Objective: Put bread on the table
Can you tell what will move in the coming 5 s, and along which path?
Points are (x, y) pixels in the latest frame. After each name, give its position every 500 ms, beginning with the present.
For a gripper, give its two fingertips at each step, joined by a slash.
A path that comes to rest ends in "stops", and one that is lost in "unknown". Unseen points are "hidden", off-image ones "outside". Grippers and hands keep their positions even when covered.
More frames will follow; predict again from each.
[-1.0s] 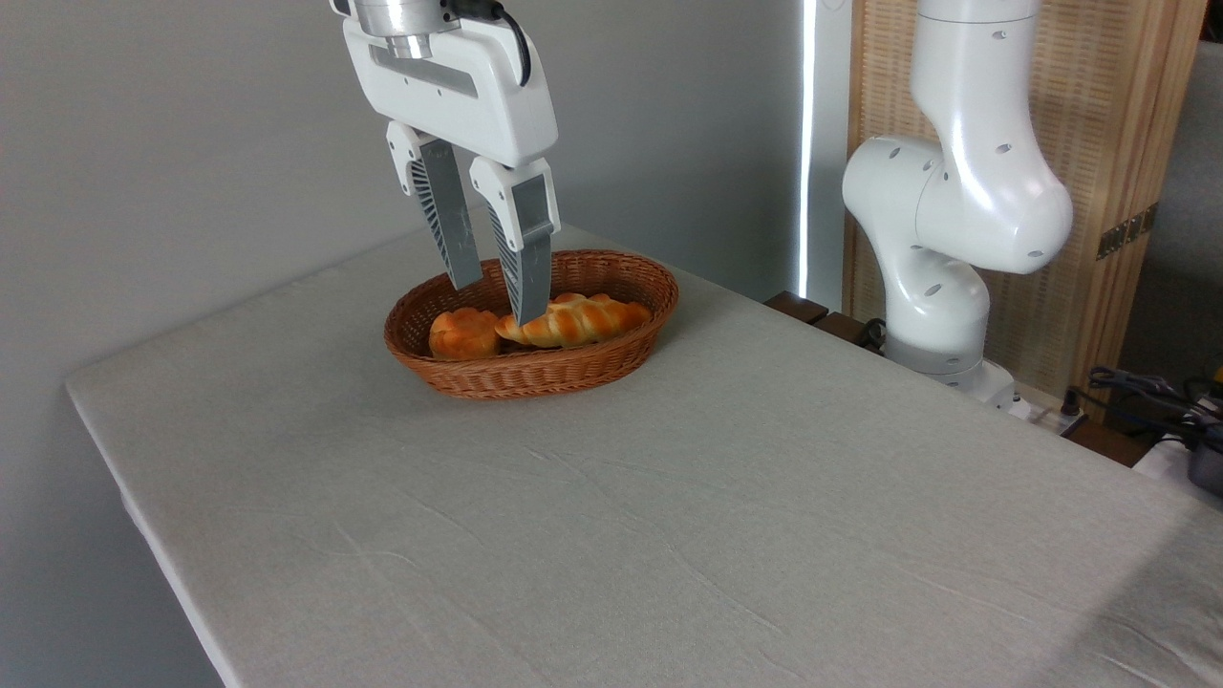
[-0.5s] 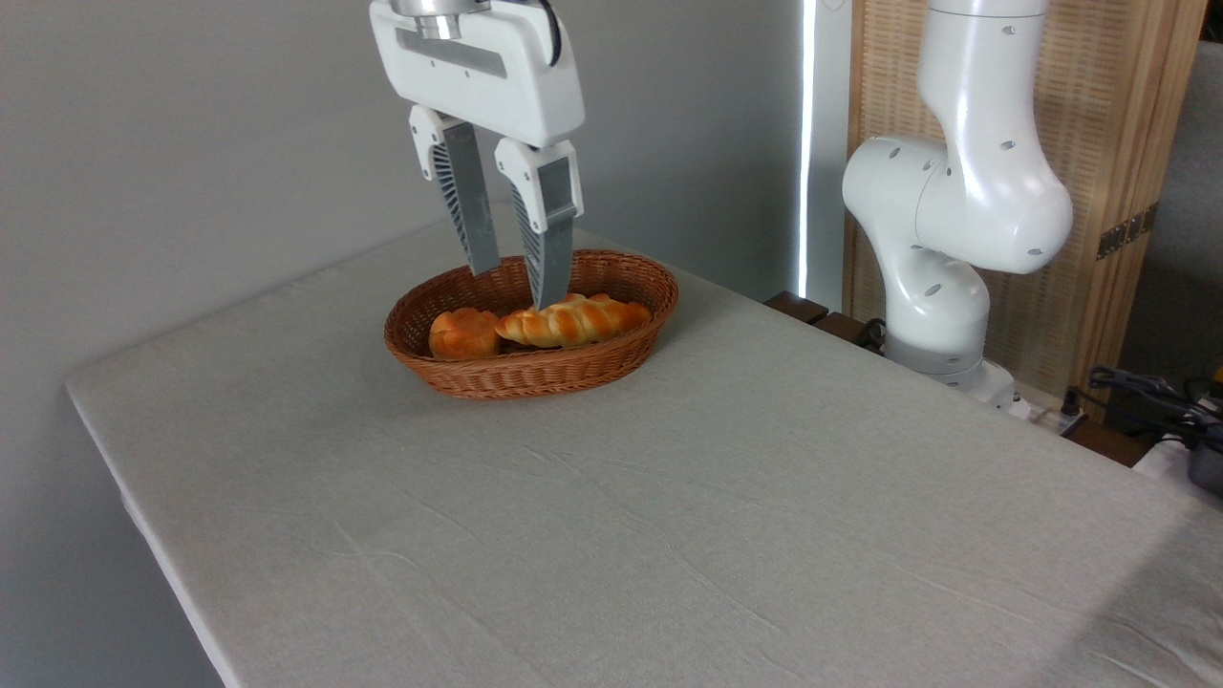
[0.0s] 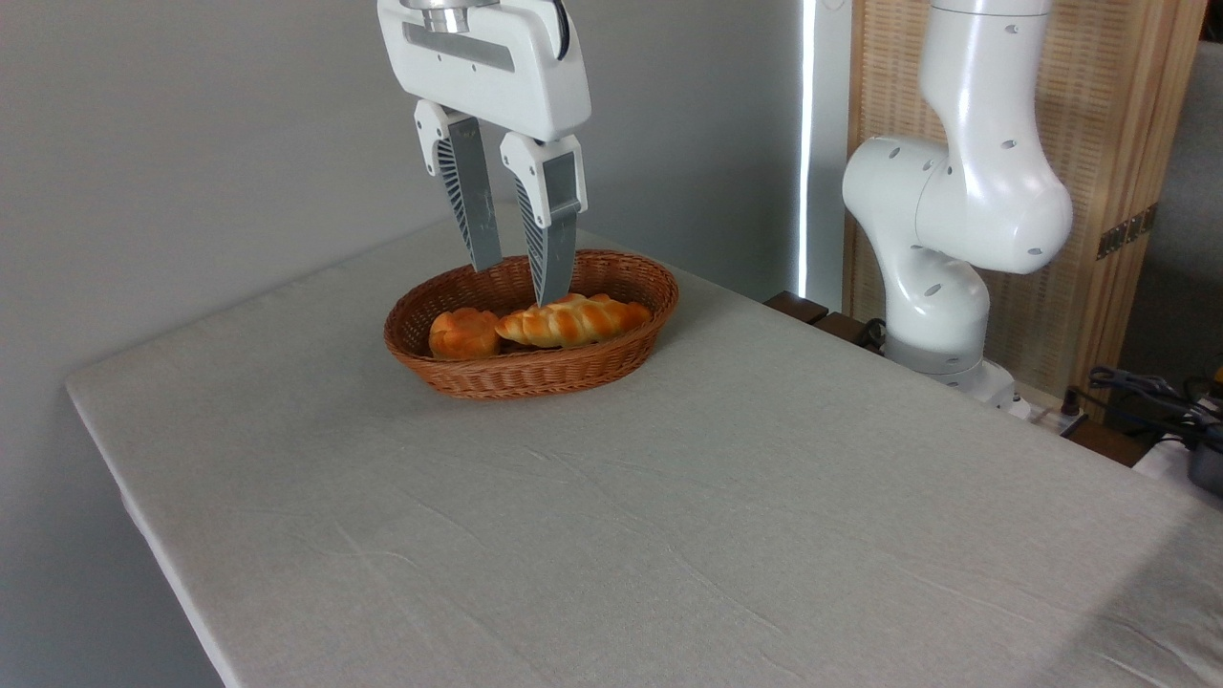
long braided bread: (571, 321) (571, 321) (571, 321) (571, 321) (571, 321) (571, 321) (571, 321) (571, 321) (571, 321) (574, 315) (538, 354)
robot gripper: (487, 268)/(548, 302) (482, 246)/(535, 284) (478, 224)/(521, 266) (478, 212)/(513, 258) (498, 242)/(525, 289) (518, 271)/(536, 319) (528, 297)/(545, 345) (528, 310)/(545, 356) (532, 321)/(545, 354) (536, 317)/(548, 340) (498, 358)/(511, 380)

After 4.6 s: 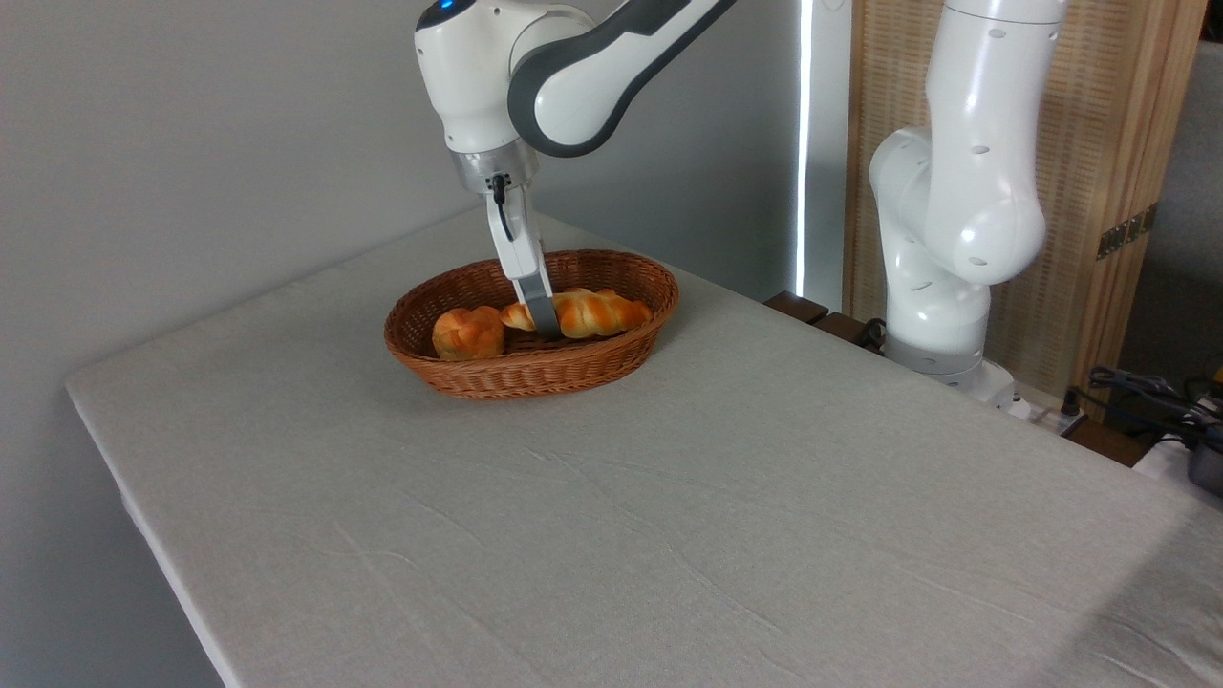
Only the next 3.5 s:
long braided bread: (575, 313) (528, 365) (481, 416) (443, 461) (440, 483) stops
robot gripper: (537, 315)/(548, 336) (488, 369)/(501, 391) (439, 422)/(454, 446) (398, 464)/(419, 493) (393, 463)/(430, 512) (392, 420)/(447, 472) (414, 364)/(479, 414) (430, 331)/(501, 378)

